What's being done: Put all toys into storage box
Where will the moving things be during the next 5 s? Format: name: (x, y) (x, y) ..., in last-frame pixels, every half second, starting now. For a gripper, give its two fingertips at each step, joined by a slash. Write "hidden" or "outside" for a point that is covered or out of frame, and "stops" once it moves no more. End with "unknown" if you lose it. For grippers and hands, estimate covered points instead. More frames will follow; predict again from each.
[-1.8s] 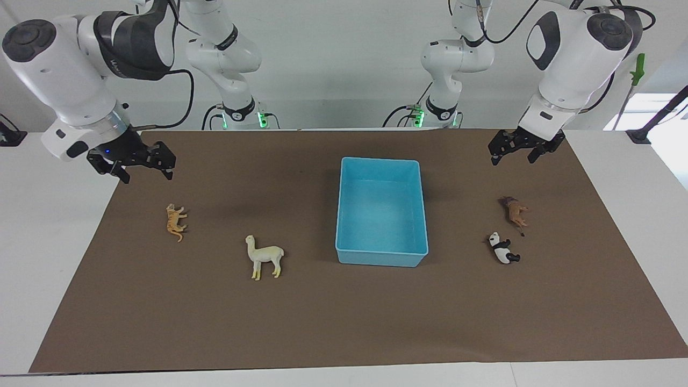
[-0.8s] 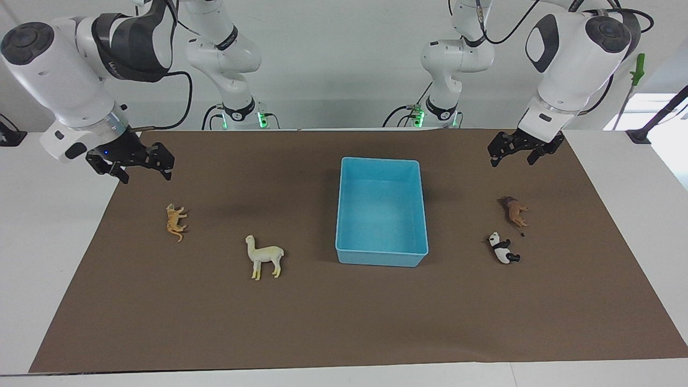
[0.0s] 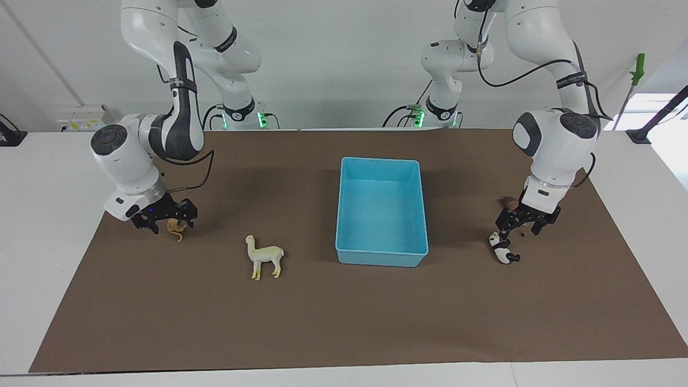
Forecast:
orange toy tiger: (175, 220) (175, 220) (175, 220) (175, 221) (171, 224) (188, 223) (211, 223) (314, 218) (370, 227) (373, 238) (373, 238)
black and white toy panda: (502, 249) (502, 249) (502, 249) (504, 250) (486, 239) (431, 226) (381, 213) stops
robot's left gripper: (505, 239)/(534, 234) (491, 247)/(518, 243) (490, 249)/(515, 245) (493, 250)/(509, 247) (472, 237)/(488, 232) (388, 217)/(405, 211) (393, 208)/(419, 198) (492, 206)/(521, 202) (507, 209)/(535, 207) stops
robot's right gripper: (158, 232)/(190, 226) (155, 225)/(186, 220) (160, 224)/(190, 218) (163, 224)/(186, 221) (163, 226)/(173, 224) (160, 220)/(171, 218) (204, 219)/(216, 219) (318, 215)/(329, 217) (347, 212)/(369, 217) (270, 223)/(304, 228) (230, 245)/(264, 238)

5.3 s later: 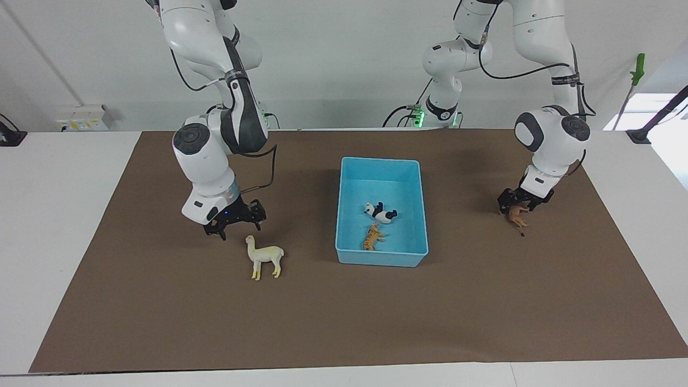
cream toy llama: (264, 256) (264, 256) (264, 256) (264, 256) (264, 256) (264, 256) (259, 252) (269, 231) (329, 211) (372, 226) (363, 230)
brown toy lion: (515, 212) (516, 213) (517, 214) (493, 213) (422, 209) (396, 219) (396, 233) stops
robot's left gripper: (504, 213)/(529, 210) (509, 214)/(526, 212) (512, 215)/(530, 214) (475, 217)/(493, 212) (411, 211)/(427, 203) (389, 208)/(409, 198) (407, 205)/(429, 192) (473, 175)/(500, 166) (486, 160)/(517, 156) (491, 160)/(523, 158) (490, 161)/(523, 159)
robot's right gripper: (225, 238)/(257, 230) (229, 236)/(259, 227) (230, 243)/(261, 234) (235, 246)/(261, 238) (238, 246)/(259, 239) (243, 244)/(251, 242) (239, 241)/(247, 239) (242, 212)/(251, 210) (339, 182)/(348, 180) (346, 190)/(365, 187) (273, 200)/(310, 197)

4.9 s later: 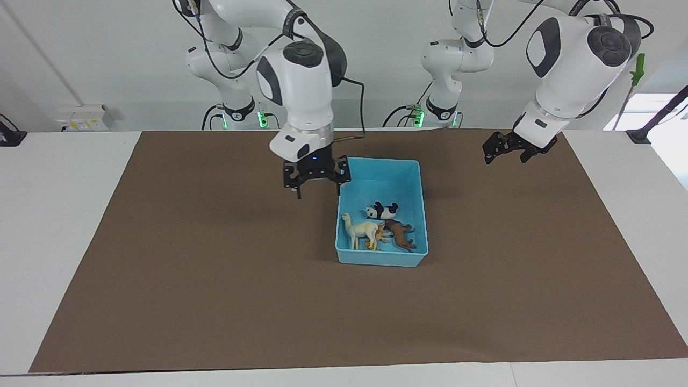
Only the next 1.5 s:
robot's right gripper: (302, 197)/(338, 194) (177, 184)/(218, 182) (147, 171)/(185, 171) (149, 168)/(186, 169)

